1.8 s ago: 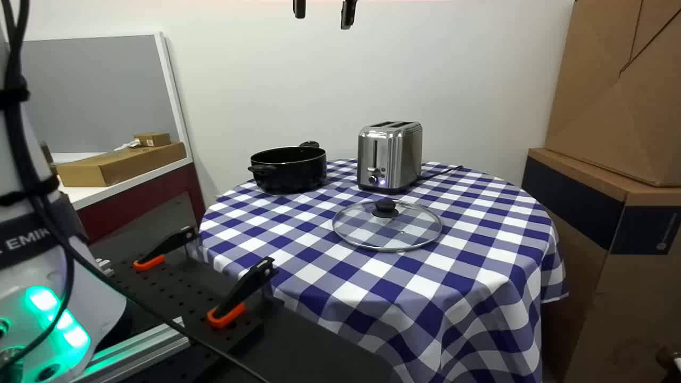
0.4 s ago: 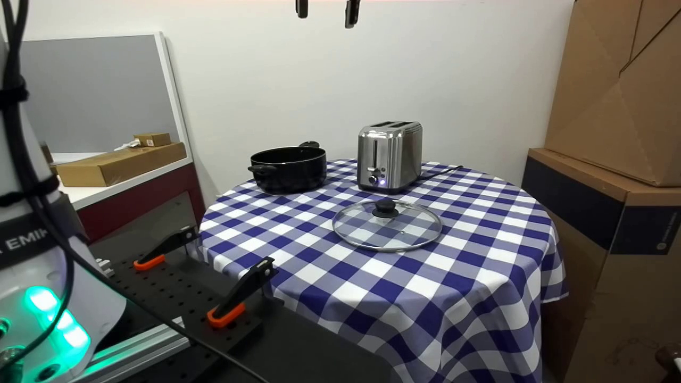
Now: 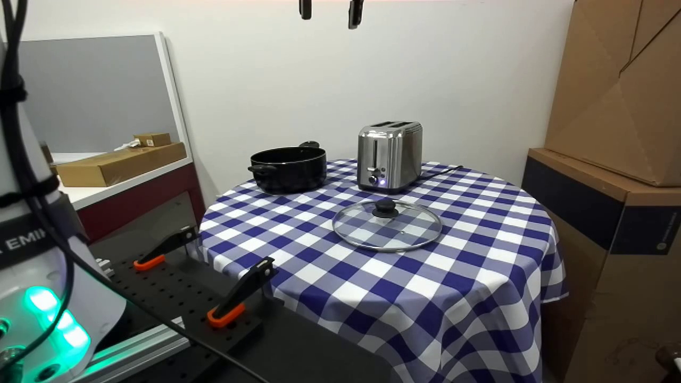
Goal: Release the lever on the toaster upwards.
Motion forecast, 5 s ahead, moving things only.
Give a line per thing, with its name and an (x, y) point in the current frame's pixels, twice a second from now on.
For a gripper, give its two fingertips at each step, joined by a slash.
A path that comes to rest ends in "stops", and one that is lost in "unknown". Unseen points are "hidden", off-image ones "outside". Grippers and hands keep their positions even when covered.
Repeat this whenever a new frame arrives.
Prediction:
gripper: (354, 30)/(310, 23) (343, 38)/(320, 34) (363, 61)/(363, 61) (382, 104)/(382, 104) (386, 141)/(385, 141) (384, 149)/(383, 149) (384, 166)/(383, 166) (385, 179)/(385, 180) (385, 185)/(385, 185) stops

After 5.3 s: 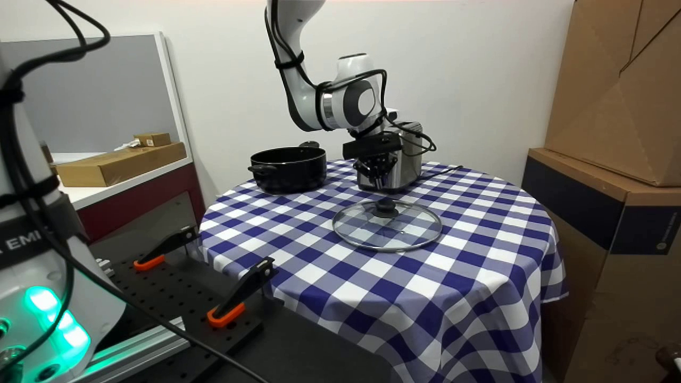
gripper: (380, 187)/(380, 187) (378, 183)/(378, 184) (377, 183)/(377, 183) (376, 185)/(375, 185) (376, 184)/(375, 185) (381, 181)/(380, 181) (373, 187)/(373, 187) (359, 174)/(358, 173) (372, 137)/(372, 137) (352, 115)/(352, 115) (344, 98)/(343, 98)

